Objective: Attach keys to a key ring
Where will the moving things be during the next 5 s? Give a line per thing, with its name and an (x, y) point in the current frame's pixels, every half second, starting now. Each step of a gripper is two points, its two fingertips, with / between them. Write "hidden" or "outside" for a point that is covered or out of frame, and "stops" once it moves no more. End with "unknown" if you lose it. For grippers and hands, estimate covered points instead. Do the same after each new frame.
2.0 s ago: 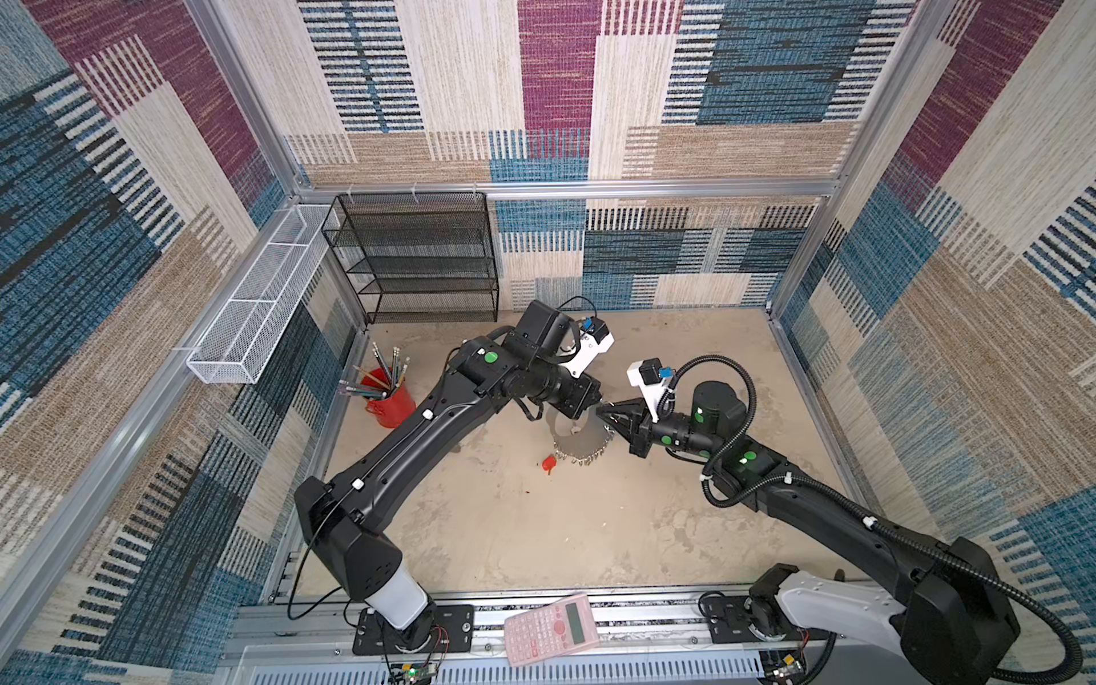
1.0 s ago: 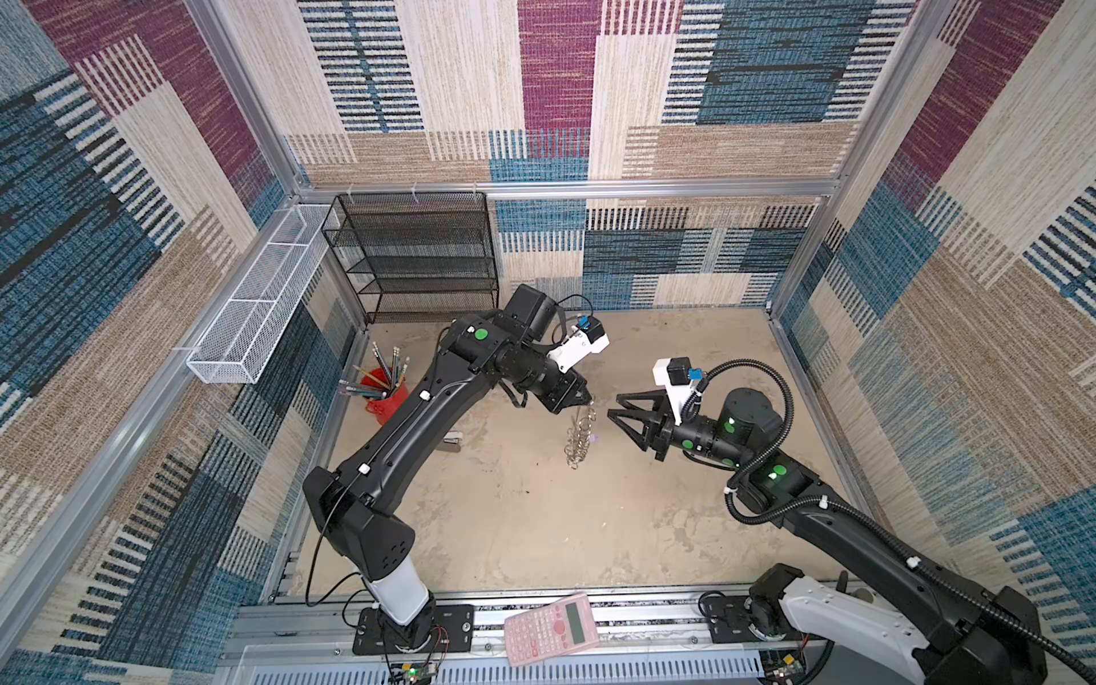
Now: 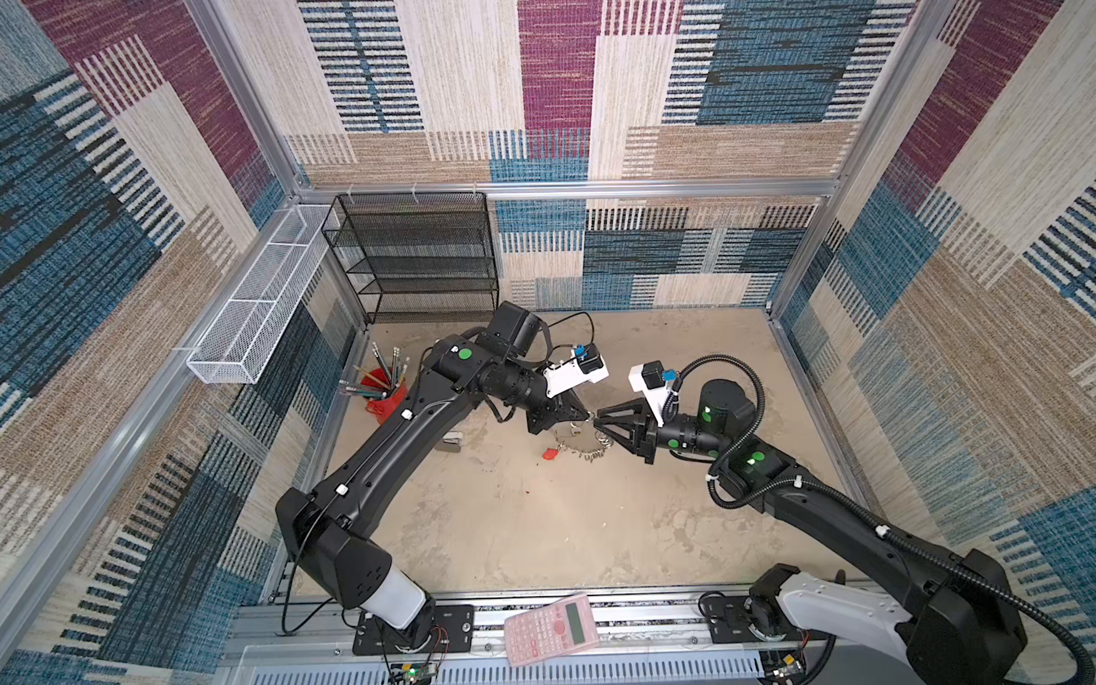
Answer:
large metal key ring with small rings: (579, 438) (584, 444) (589, 457) (581, 449) (586, 445) (592, 461) (589, 445) (585, 451) (580, 456) (581, 460) (587, 470)
red-tagged key: (550, 454) (565, 464) (599, 479) (579, 462) (582, 461) (594, 479) (587, 459) (582, 465) (577, 471) (574, 476) (571, 490)

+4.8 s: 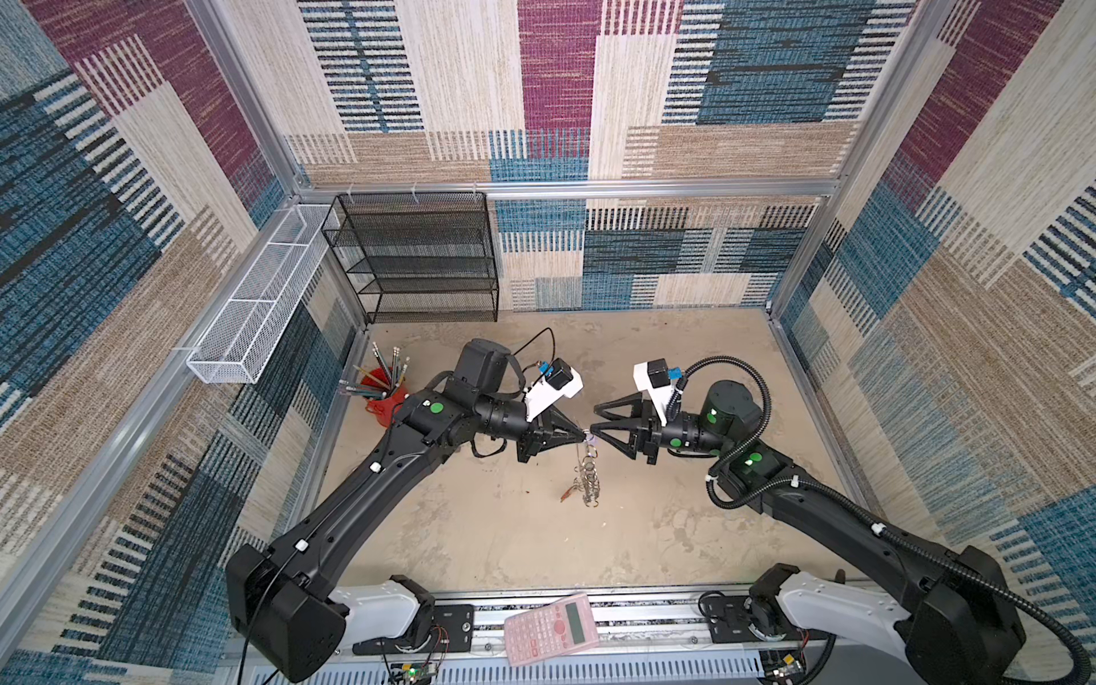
red-tagged key: (569, 491) (575, 486) (584, 481) (577, 479) (572, 479) (573, 477) (575, 476) (598, 470) (592, 474) (577, 486) (577, 483)

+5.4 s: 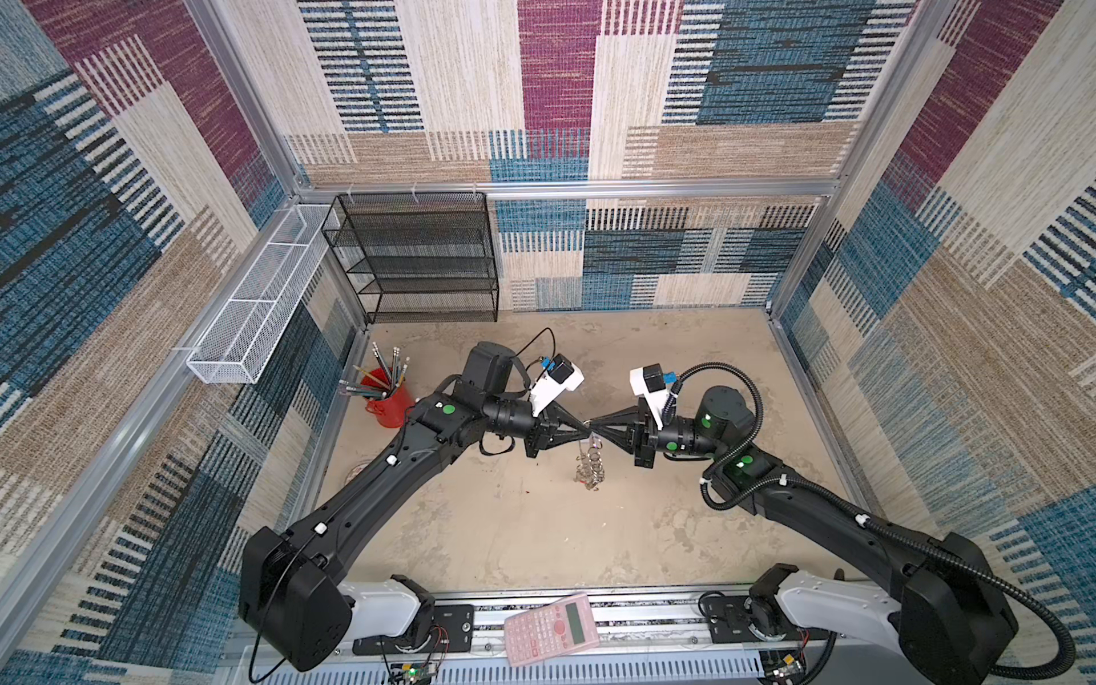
large metal key ring with small rings: (589, 462) (591, 468) (587, 463) (576, 474) (538, 471) stops
red-tagged key: (579, 478) (581, 481) (576, 468) (568, 489) (525, 489) (537, 493) stops
left gripper: (589, 432)/(589, 435) (591, 430)/(591, 433) (588, 433)/(588, 436) (574, 439)/(574, 443) (541, 449)/(541, 453) (536, 452)/(536, 456) stops
right gripper: (589, 421)/(589, 426) (592, 413)/(591, 432) (596, 406)/(592, 428) (605, 388)/(597, 412) (590, 396)/(596, 412) (578, 420)/(581, 429) (574, 428)/(576, 435) (569, 425)/(572, 432) (564, 409)/(569, 417) (568, 421)/(572, 429) (575, 441)/(577, 448)

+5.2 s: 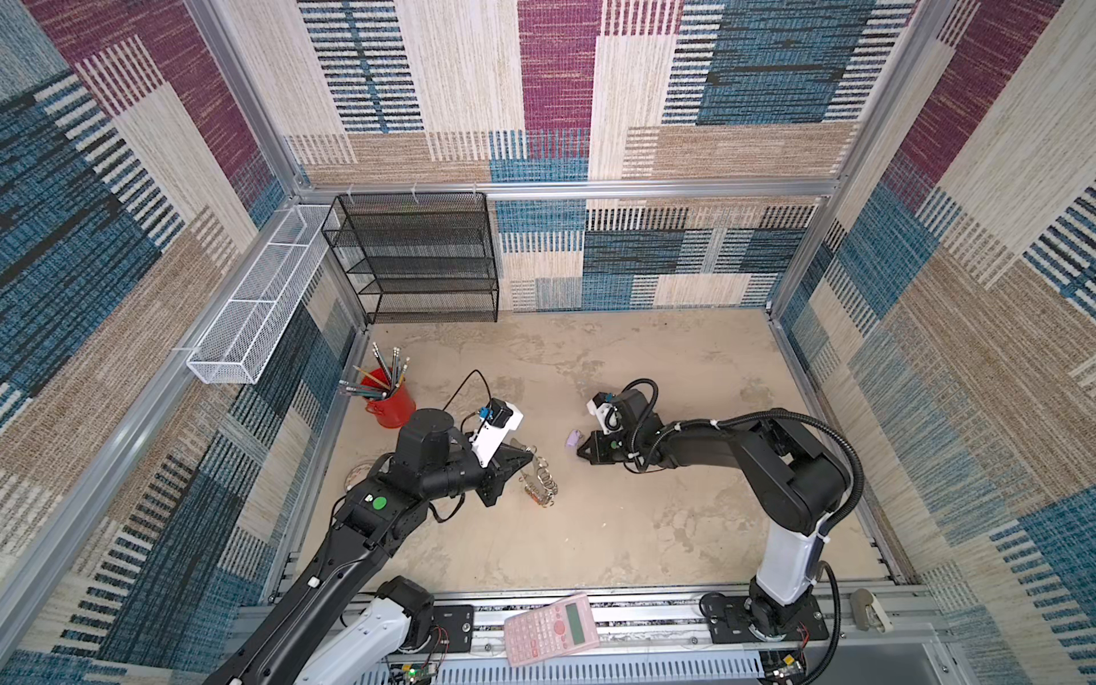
right gripper: (577, 449)/(579, 456) (576, 428)/(579, 435) (577, 423)/(580, 430) (580, 427)/(582, 436) (583, 432)/(584, 442) (586, 436)/(586, 447) (589, 438)/(589, 450) (592, 430)/(593, 437) (584, 424)/(585, 429) stops

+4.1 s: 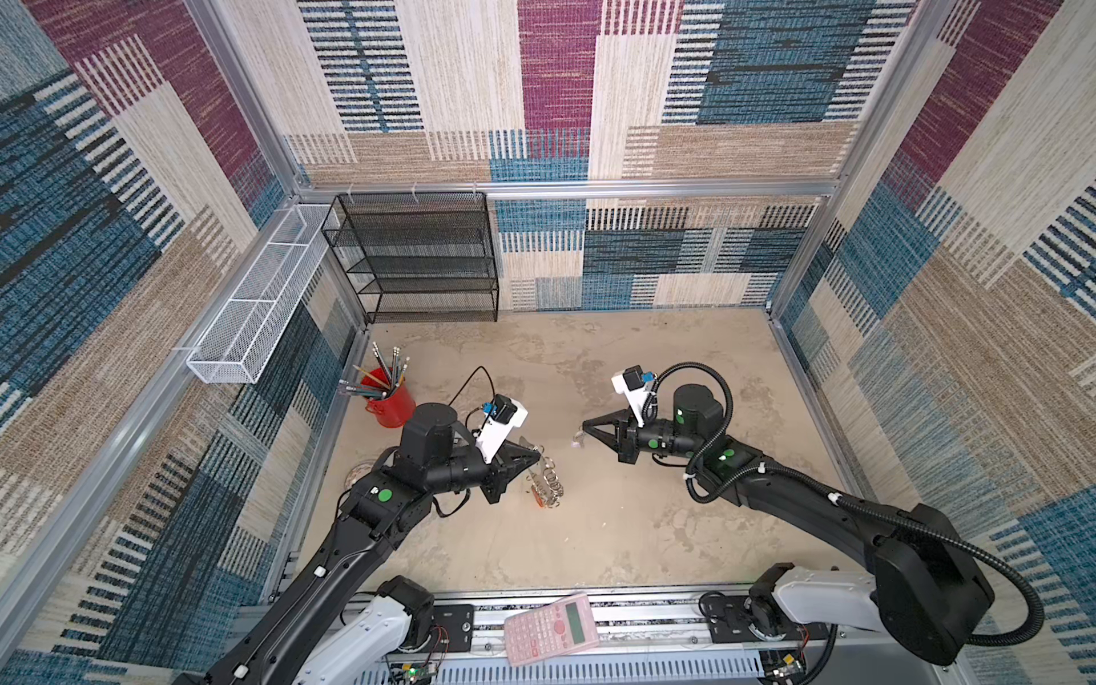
large metal key ring with small rings: (545, 478) (550, 479) (556, 481) (567, 474) (564, 476) (553, 483) stops
purple-tagged key: (577, 438) (581, 441) (584, 444) (584, 437) (582, 446) (582, 450) (589, 461) stops
left gripper: (541, 452)/(541, 456) (548, 451)/(548, 454) (555, 449)/(555, 453) (563, 447)/(563, 450) (560, 449)/(560, 453) (551, 458)/(551, 462) stops
right gripper: (582, 423)/(582, 428) (584, 426)/(584, 431) (585, 429)/(585, 434) (586, 421)/(586, 426) (582, 434)/(582, 439) (581, 440)/(581, 445) (593, 455)/(593, 459) (604, 464)/(606, 469) (600, 467)/(601, 472) (592, 468)/(592, 473) (589, 465)/(590, 470)

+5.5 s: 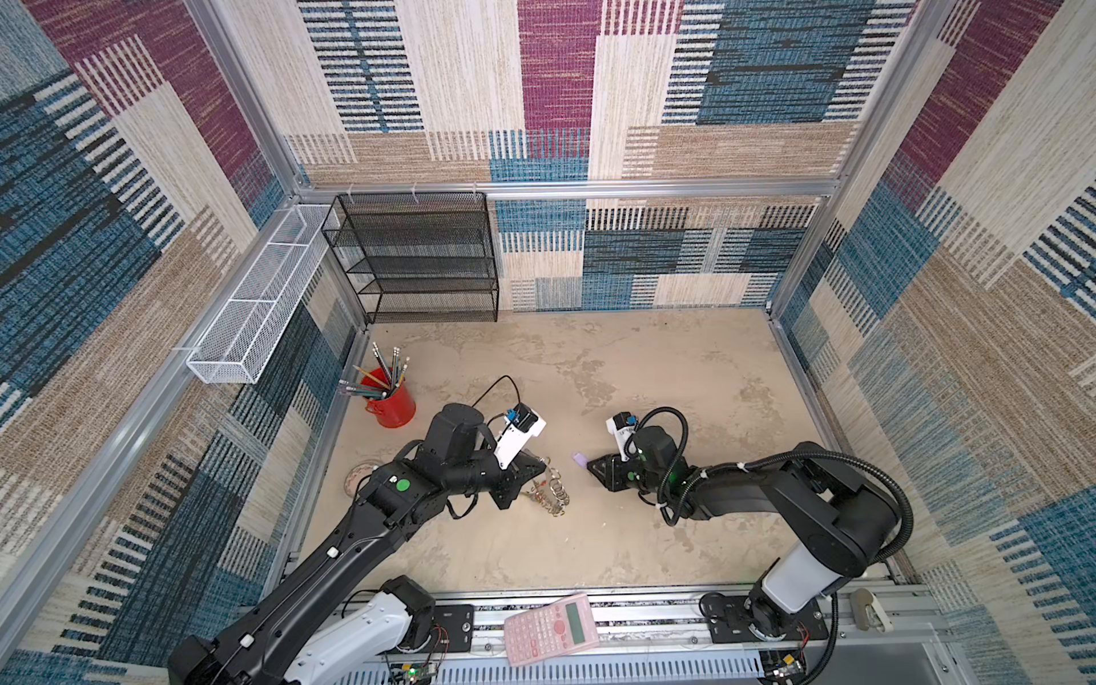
purple-tagged key: (582, 461) (582, 461) (584, 462) (592, 472) (602, 485) stops
right gripper: (586, 462)/(587, 468) (584, 462)/(586, 469) (588, 460)/(590, 472) (597, 468)/(599, 479) (606, 480)/(609, 487) (608, 478)/(612, 484) (604, 470)/(609, 475) (606, 470)/(609, 476) (608, 478)/(608, 483) stops

